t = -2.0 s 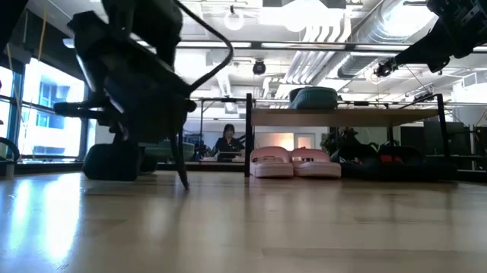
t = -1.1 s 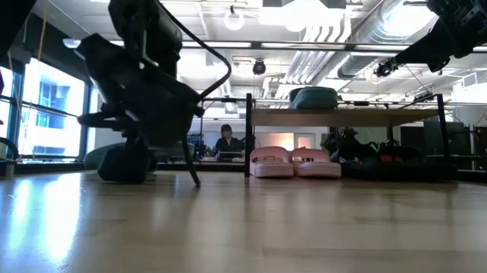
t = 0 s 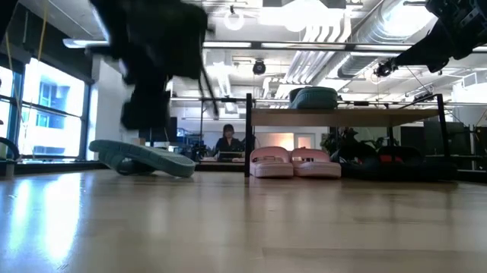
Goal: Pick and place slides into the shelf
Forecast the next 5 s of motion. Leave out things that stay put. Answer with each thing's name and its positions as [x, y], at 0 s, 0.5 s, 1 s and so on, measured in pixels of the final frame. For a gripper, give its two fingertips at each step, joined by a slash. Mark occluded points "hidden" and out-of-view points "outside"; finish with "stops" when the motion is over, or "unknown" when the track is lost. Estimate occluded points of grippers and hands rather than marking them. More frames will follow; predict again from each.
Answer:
green slide sandal: [142, 158] [142, 158] [142, 158] [142, 158] [142, 158] [142, 158] [142, 158] [142, 158] [143, 157] [153, 133] [176, 74]
robot's left gripper: [166, 111]/[166, 111] [169, 34]/[169, 34] [144, 37]/[143, 38] [169, 82]/[150, 97] [159, 123]/[138, 145] [160, 143]/[142, 165] [170, 142]/[152, 163] [172, 149]/[154, 168] [173, 151]/[162, 163] [170, 145]/[168, 148] [188, 67]/[187, 71]
robot's right gripper: [395, 63]/[395, 63] [392, 72]/[392, 72] [391, 79]/[391, 79] [391, 80]/[391, 80] [391, 80]/[391, 80] [391, 79]/[391, 79] [391, 79]/[391, 79] [391, 79]/[391, 79] [391, 79]/[391, 79] [391, 79]/[391, 79] [390, 83]/[390, 83]

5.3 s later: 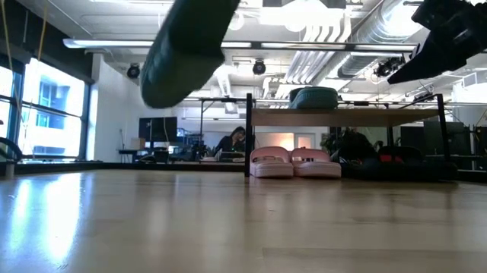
green slide sandal: [190, 38] hidden hidden hidden hidden hidden hidden hidden [232, 20] [230, 55] [258, 63]
robot's left gripper: outside outside outside outside outside outside outside outside outside outside outside/[91, 10]
robot's right gripper: [389, 83]/[389, 83] outside outside [317, 17]/[317, 17] outside/[284, 4] outside outside outside [262, 54]/[261, 54] [294, 100]/[294, 101] [331, 65]/[331, 66]

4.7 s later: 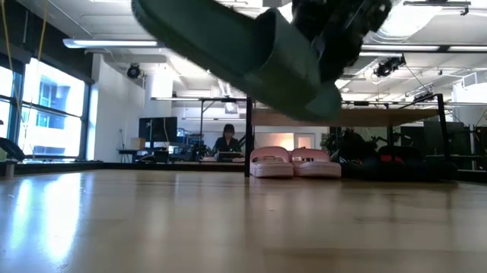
green slide sandal: [240, 55] [270, 68] [270, 89] [278, 88] [285, 86] [297, 85] [301, 92] [298, 94] [283, 47] [268, 32] [262, 47]
robot's left gripper: outside outside/[107, 21] [179, 20]/[137, 53] [195, 49]/[152, 74] [220, 44]/[174, 73] [215, 52]/[203, 61] [231, 45]/[222, 52] [233, 43]/[224, 50] [238, 16]/[232, 24] outside/[243, 4] [266, 39]/[264, 43]
robot's right gripper: [312, 86]/[312, 86] [340, 77]/[340, 78] [346, 96]/[345, 96] [361, 95]/[361, 96] [362, 93]/[362, 94] [365, 94]/[365, 95] [355, 110]/[349, 119] [360, 105]/[350, 124] [343, 44]/[335, 56] [357, 6]/[355, 11] outside

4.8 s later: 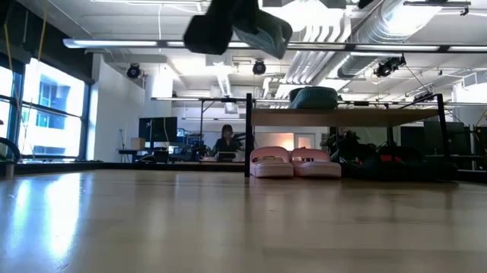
green slide sandal: [261, 30] [263, 67] [267, 80] [279, 87] [286, 90] [289, 90] [291, 94] stops
green slide sandal: [314, 98] [314, 98] [314, 98] [320, 98] [329, 98] [333, 98] stops
robot's left gripper: [258, 16]/[256, 21] [263, 49]/[261, 53] [273, 63]/[271, 66] [282, 78]/[280, 81] [295, 71]/[294, 74] [296, 77]/[296, 81] [304, 76]/[302, 88] [305, 64]/[304, 80] [297, 61]/[294, 72] [298, 78]/[298, 79] [296, 82]/[296, 82]
robot's right gripper: [362, 8]/[361, 9] [376, 9]/[376, 9] [387, 46]/[387, 46] [387, 44]/[387, 44] [387, 44]/[387, 44] [385, 45]/[385, 45] [383, 46]/[383, 46] [384, 48]/[381, 51] [382, 56]/[378, 59] stops

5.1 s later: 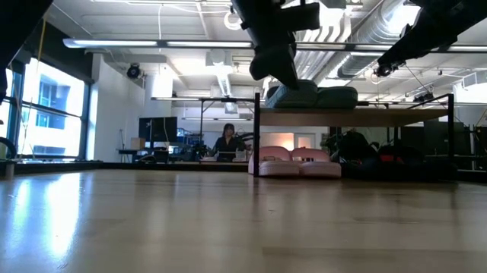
robot's left gripper: [297, 82]/[297, 82] [298, 85]/[298, 85] [297, 43]/[297, 43] [252, 17]/[252, 17] [248, 51]/[248, 51] [253, 66]/[253, 66] [261, 62]/[261, 62] [277, 20]/[277, 20] outside [251, 26]/[251, 26] outside
robot's right gripper: [383, 59]/[379, 62] [384, 59]/[380, 62] [370, 59]/[369, 60] [359, 83]/[359, 83] [345, 94]/[345, 94] [346, 100]/[346, 100] [347, 101]/[347, 101] [351, 55]/[351, 55] [400, 42]/[400, 42] [408, 68]/[408, 68] outside

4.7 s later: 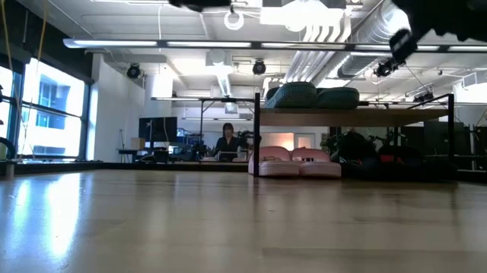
robot's left gripper: [235, 2]/[235, 2] outside outside outside [128, 23]/[128, 23] [131, 54]/[131, 54] stops
robot's right gripper: [389, 6]/[389, 6] outside outside outside [394, 4]/[394, 4] [382, 59]/[382, 59] [378, 74]/[378, 74] stops

